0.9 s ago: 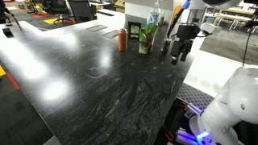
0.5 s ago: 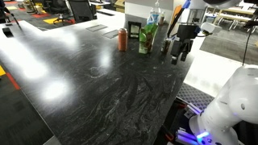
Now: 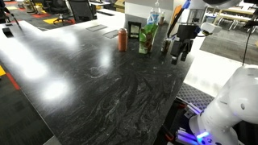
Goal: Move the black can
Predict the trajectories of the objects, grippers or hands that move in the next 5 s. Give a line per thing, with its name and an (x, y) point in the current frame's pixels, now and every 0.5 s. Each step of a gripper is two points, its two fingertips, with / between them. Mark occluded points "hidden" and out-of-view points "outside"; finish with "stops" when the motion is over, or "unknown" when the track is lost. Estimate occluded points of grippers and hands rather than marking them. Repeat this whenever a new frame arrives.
robot gripper: (174, 64)/(183, 61) (184, 60)/(193, 54) (182, 50)/(186, 45) (180, 46)/(183, 41) (179, 43)/(181, 38) (173, 41)/(176, 37) (169, 41)/(172, 38) (167, 42)/(169, 39) (165, 42)/(168, 39) (164, 44)/(167, 40) (163, 45)/(165, 41)

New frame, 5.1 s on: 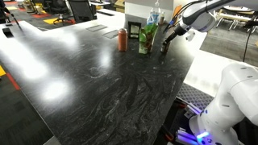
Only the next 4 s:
black can: (165, 46) (164, 44) (161, 43) (149, 43) (142, 45) (134, 47) (127, 49) stops
robot gripper: (163, 45)/(165, 41) (162, 43)/(165, 40) (158, 43)/(161, 40) (147, 42)/(150, 40) (139, 44)/(144, 42) (132, 46)/(137, 45) (125, 48)/(131, 47) (126, 44)/(133, 45) (136, 39)/(143, 42)

